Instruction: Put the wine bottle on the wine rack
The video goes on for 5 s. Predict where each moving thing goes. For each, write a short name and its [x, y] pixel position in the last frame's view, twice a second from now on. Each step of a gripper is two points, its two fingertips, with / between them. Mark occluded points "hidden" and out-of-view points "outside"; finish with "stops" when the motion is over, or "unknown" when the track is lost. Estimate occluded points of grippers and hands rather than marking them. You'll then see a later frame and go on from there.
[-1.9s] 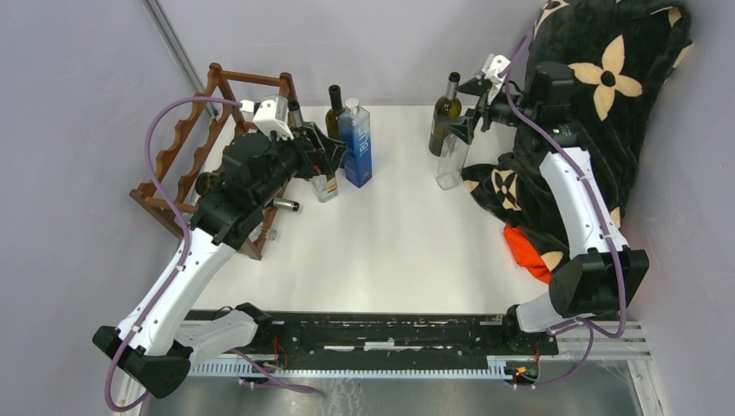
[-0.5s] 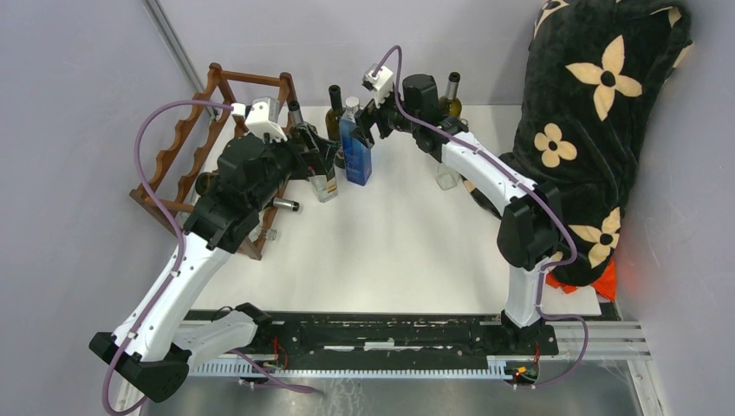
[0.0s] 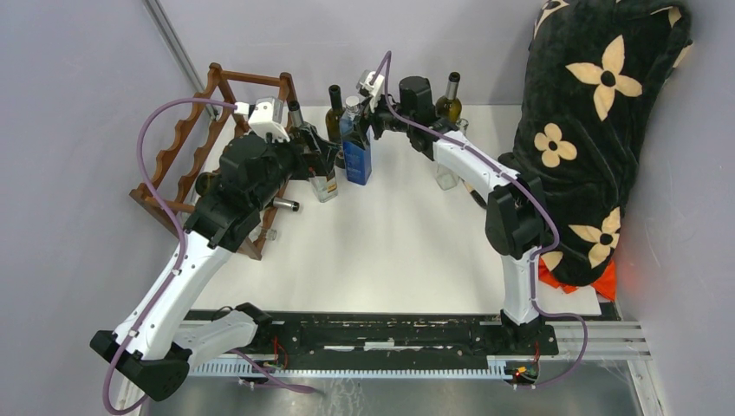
blue square bottle: [356, 144] [369, 137] [409, 115] stops
clear square bottle with gold label: [322, 168] [322, 168] [322, 168] [322, 168] [322, 168] [322, 168] [322, 168] [322, 168] [322, 168] [322, 168] [351, 166]
robot's left gripper: [304, 147]/[337, 145] [306, 148]/[339, 147] [309, 149]/[342, 148] [310, 149]/[343, 148] [310, 148]/[343, 148] [311, 144]/[344, 143] [311, 130]/[346, 128] [315, 124]/[348, 123] [300, 125]/[328, 124] [310, 130]/[321, 130] [328, 131]/[339, 132]
robot's right gripper: [343, 136]/[356, 110] [363, 119]/[371, 102] [401, 97]/[414, 83] [396, 91]/[416, 68] [410, 68]/[430, 37] [432, 112]/[447, 76] [436, 162]/[449, 131] [435, 170]/[449, 140] stops

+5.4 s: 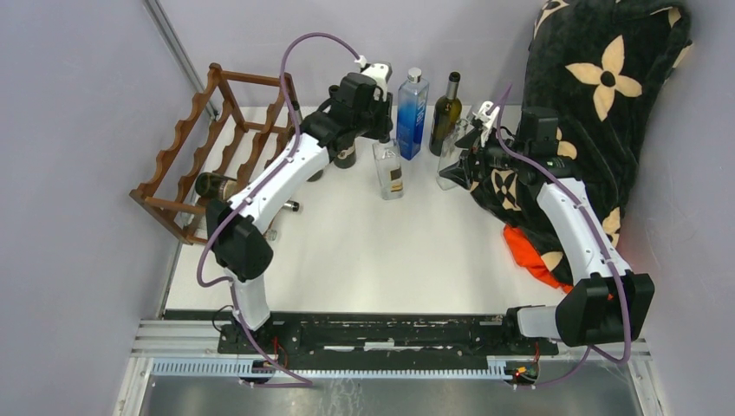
clear square bottle with gold label: [388, 164] [404, 161] stops
dark wine bottle with black and cream label: [340, 130] [340, 130] [340, 130] [340, 130] [340, 130] [340, 130] [340, 130] [340, 130] [343, 130] [366, 125] [378, 124]
robot's left gripper: [381, 124]/[391, 126] [406, 119]/[416, 122] [407, 112]/[429, 119] [361, 99]/[392, 108] [329, 122]/[361, 130] [333, 113]/[363, 119] [339, 93]/[368, 98] [324, 88]/[349, 90] [337, 94]/[348, 95] [362, 84]/[372, 86] [373, 84]/[390, 89]

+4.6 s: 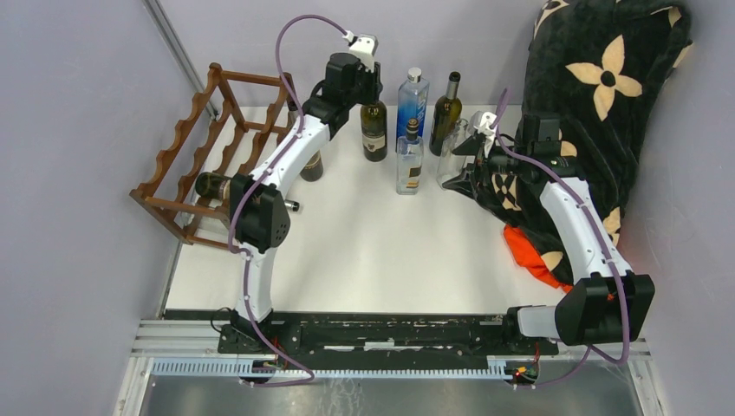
green wine bottle with brown label: [304, 145] [304, 145] [304, 145] [304, 145] [304, 145] [304, 145] [308, 146] [330, 160] [361, 183] [364, 192] [366, 199]
robot's left gripper: [371, 85]/[381, 87] [371, 84]/[392, 89] [353, 63]/[381, 69] [309, 98]/[345, 104] [296, 129]/[329, 129] [290, 128]/[321, 125] [297, 114]/[307, 113] [316, 130]/[327, 131] [358, 150]/[368, 154] [362, 161]/[372, 166] [364, 165]/[374, 170]

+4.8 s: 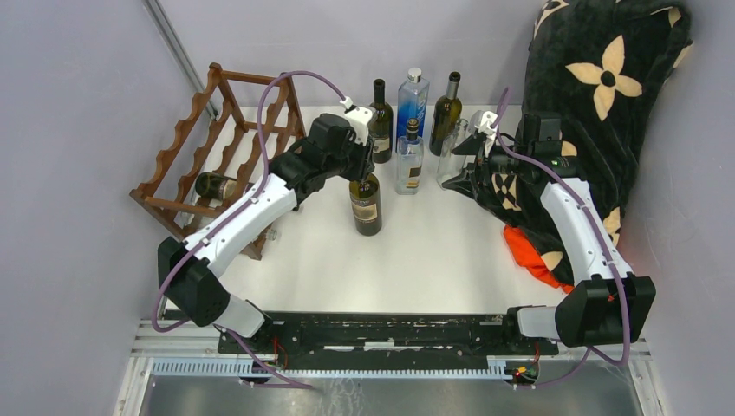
green wine bottle with brown label: [365, 198] [369, 202] [369, 202] [369, 202] [369, 200] [389, 213] [409, 214] [428, 224] stops
robot's left gripper: [364, 164]/[374, 168] [360, 162]/[381, 173] [339, 140]/[367, 155] [304, 148]/[339, 160] [303, 172]/[337, 184] [353, 199]/[373, 224] [387, 204]/[398, 231] [400, 208]/[410, 235] [415, 221]/[418, 245] [426, 223]/[428, 245] [440, 228]/[439, 247]
robot's right gripper: [443, 183]/[452, 152] [437, 178]/[445, 145] [407, 188]/[408, 150] [368, 205]/[365, 169] [358, 186]/[358, 174] [390, 184]/[394, 175] [415, 172]/[418, 164] [421, 170]/[424, 163] stops

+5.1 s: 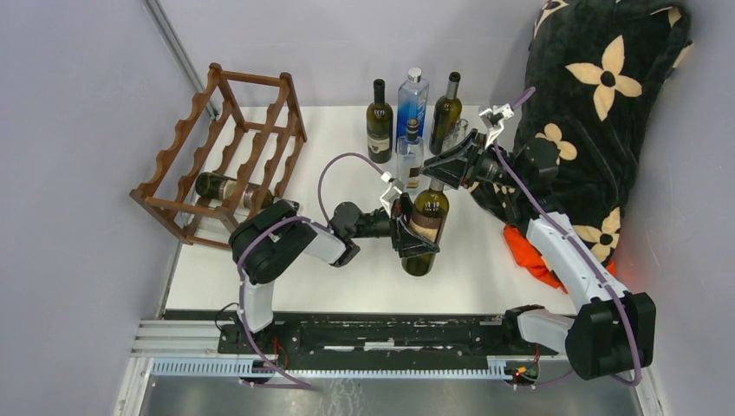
green wine bottle with brown label: [426, 226] [411, 228] [394, 229] [385, 232] [383, 235] [381, 236] [386, 240] [386, 236] [382, 228] [379, 220] [379, 219]
robot's left gripper: [441, 230]/[440, 247] [415, 222]/[423, 239] [381, 233]/[386, 256] [382, 227]/[382, 253] [378, 229]/[378, 255] [377, 229]/[378, 254] [375, 220]/[377, 252] [363, 198]/[372, 232] [278, 102]/[311, 109] [247, 115]/[277, 116] [270, 116]/[281, 118]
robot's right gripper: [422, 167]/[424, 161] [432, 169]/[444, 141] [441, 202]/[443, 167] [427, 237]/[424, 211] [422, 242]/[419, 225] [422, 237]/[420, 227] [423, 244]/[423, 234] [429, 248]/[429, 238] [418, 237]/[420, 227] stops

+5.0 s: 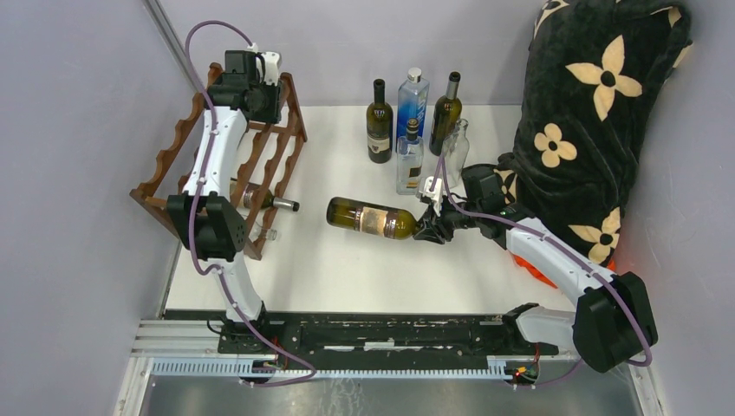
green wine bottle with brown label: [379, 219] [379, 219] [373, 212] [361, 213] [348, 204] [334, 193] [313, 182] [297, 174] [293, 171] stops
wooden wine rack: [224, 159] [233, 159] [256, 157] stops
dark wine bottle with silver neck: [242, 192] [250, 193] [267, 193] stops
clear glass bottle: [235, 223] [240, 222] [249, 218] stops
robot's left gripper: [272, 116]/[281, 118] [285, 118]/[291, 120] [309, 127]/[314, 129] [295, 113]/[321, 123] [258, 91]/[296, 100] [254, 107]/[291, 115] [246, 121]/[284, 127] [246, 122]/[284, 127] [250, 124]/[287, 129] [252, 126]/[288, 131] [258, 126]/[294, 132]
robot's right gripper: [413, 235]/[415, 226] [413, 235]/[415, 225] [405, 229]/[408, 220] [387, 237]/[392, 229] [368, 219]/[374, 213] [357, 215]/[363, 209] [335, 201]/[339, 194] [314, 187]/[319, 181] [313, 187]/[318, 181] [309, 183]/[314, 178] [306, 183]/[311, 178]

